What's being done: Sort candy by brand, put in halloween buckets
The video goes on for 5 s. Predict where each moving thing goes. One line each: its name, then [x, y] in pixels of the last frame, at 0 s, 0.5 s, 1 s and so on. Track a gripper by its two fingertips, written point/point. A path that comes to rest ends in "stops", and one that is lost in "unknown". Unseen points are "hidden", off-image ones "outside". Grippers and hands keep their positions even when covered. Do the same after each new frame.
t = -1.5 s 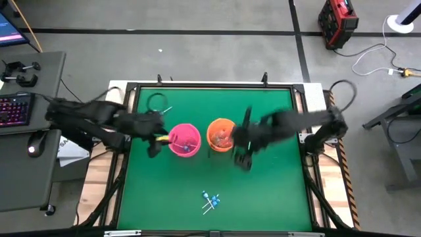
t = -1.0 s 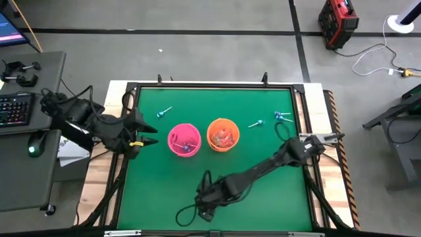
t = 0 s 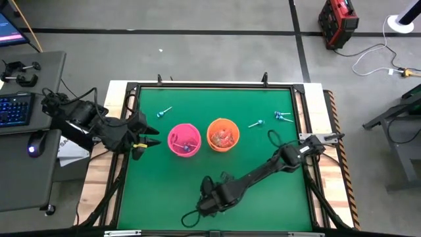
blue lollipop: [257, 124] hidden hidden hidden hidden hidden [257, 124] [259, 121] [261, 111] [216, 121] [189, 130]
robot's left gripper: [159, 134]/[160, 142] [159, 131]/[161, 139] [159, 127]/[162, 134] [159, 125]/[163, 131] [161, 108]/[166, 114] [168, 92]/[172, 97] [173, 93]/[178, 97] [176, 89]/[181, 93] [169, 94]/[173, 99] [170, 84]/[173, 90] [170, 89]/[173, 94]
robot's right gripper: [214, 191]/[215, 190] [181, 149]/[183, 146] [179, 137]/[182, 132] [190, 133]/[194, 122] [224, 110]/[231, 101] [256, 120]/[266, 122] [257, 122]/[266, 127] [261, 122]/[265, 124] [261, 110]/[261, 110] [217, 111]/[217, 111] [181, 134]/[181, 134]

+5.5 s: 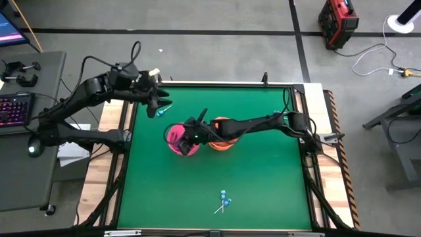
blue lollipop: [223, 205] [223, 205] [223, 205] [223, 205] [223, 204] [223, 198] [205, 170] [188, 135] [186, 140] stops
robot's left gripper: [169, 95]/[171, 102] [164, 100]/[167, 106] [164, 98]/[168, 104] [166, 105]/[169, 110] [166, 106]/[170, 111] [166, 106]/[170, 111] [168, 104]/[171, 110] [169, 103]/[172, 109] [166, 93]/[172, 97] [173, 88]/[180, 93] [200, 80]/[202, 85]
robot's right gripper: [179, 140]/[185, 135] [211, 163]/[218, 155] [244, 206]/[243, 194] [234, 206]/[228, 196] [230, 206]/[226, 198] [233, 199]/[233, 199] [217, 168]/[217, 168] [196, 136]/[196, 136] [192, 140]/[192, 132] [233, 101]/[237, 93] [275, 119]/[284, 116]

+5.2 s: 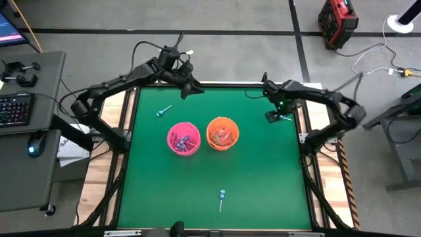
blue lollipop: [284, 118] [283, 118] [283, 118] [260, 120] [231, 122] [202, 124] [185, 136] [180, 142] stops
robot's left gripper: [203, 87]/[204, 92] [205, 91]/[205, 95] [204, 90]/[205, 94] [203, 92]/[203, 97] [197, 84]/[198, 88] [190, 86]/[190, 90] [165, 94]/[167, 100] [151, 96]/[156, 101] [156, 113]/[162, 116] [158, 112]/[164, 116] [158, 110]/[159, 111]
robot's right gripper: [278, 120]/[287, 115] [282, 122]/[289, 117] [283, 119]/[284, 118] [283, 122]/[283, 122] [238, 109]/[238, 109] [201, 123]/[201, 123] [184, 132]/[185, 130] [191, 128]/[196, 119] [234, 111]/[242, 101] [253, 112]/[263, 103] [258, 114]/[267, 104]

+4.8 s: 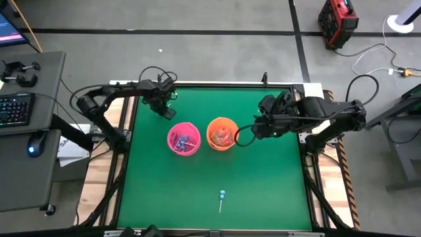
blue lollipop: hidden hidden hidden hidden [283, 110] hidden hidden [226, 93] [216, 105] [198, 126] [184, 142]
blue lollipop: [164, 111] [167, 111] [183, 138] stops
robot's left gripper: [161, 113]/[163, 114] [164, 116]/[165, 116] [179, 135]/[181, 137] [178, 137]/[182, 144] [170, 116]/[175, 120] [170, 114]/[175, 118] [170, 120]/[174, 124] [155, 110]/[157, 113] [153, 120]/[150, 125] [150, 115]/[143, 120] [159, 118]/[156, 123]
robot's right gripper: [255, 115]/[265, 106] [266, 105]/[276, 97] [270, 95]/[281, 88] [266, 107]/[278, 104] [272, 103]/[279, 108] [278, 107]/[284, 114] [280, 113]/[281, 114] [253, 95]/[255, 95] [191, 126]/[192, 125] [180, 140]/[186, 136] [208, 123]/[216, 113]

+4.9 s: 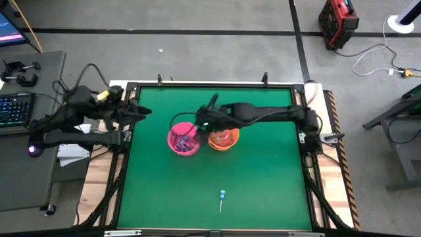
blue lollipop: [222, 200] [222, 200] [222, 200] [222, 200] [222, 200] [217, 194] [201, 167] [191, 150] [185, 140] stops
robot's left gripper: [153, 113]/[147, 117] [192, 163]/[190, 172] [219, 181]/[210, 187] [227, 195]/[217, 198] [227, 197]/[218, 199] [220, 192]/[219, 193] [198, 161]/[197, 163] [184, 138]/[185, 142] [183, 143]/[184, 150] [164, 121]/[164, 122] [161, 125]/[161, 125]
robot's right gripper: [196, 131]/[203, 122] [253, 101]/[264, 93] [263, 112]/[274, 104] [264, 124]/[274, 117] [264, 122]/[275, 116] [261, 121]/[272, 115] [262, 117]/[272, 111] [262, 115]/[273, 109] [266, 124]/[276, 116] [282, 140]/[284, 138] [279, 147]/[279, 147]

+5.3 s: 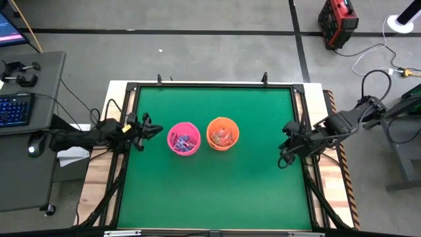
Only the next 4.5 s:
robot's right gripper: [279, 147]/[279, 147] [270, 147]/[270, 147] [271, 137]/[271, 137] [265, 138]/[265, 138] stops

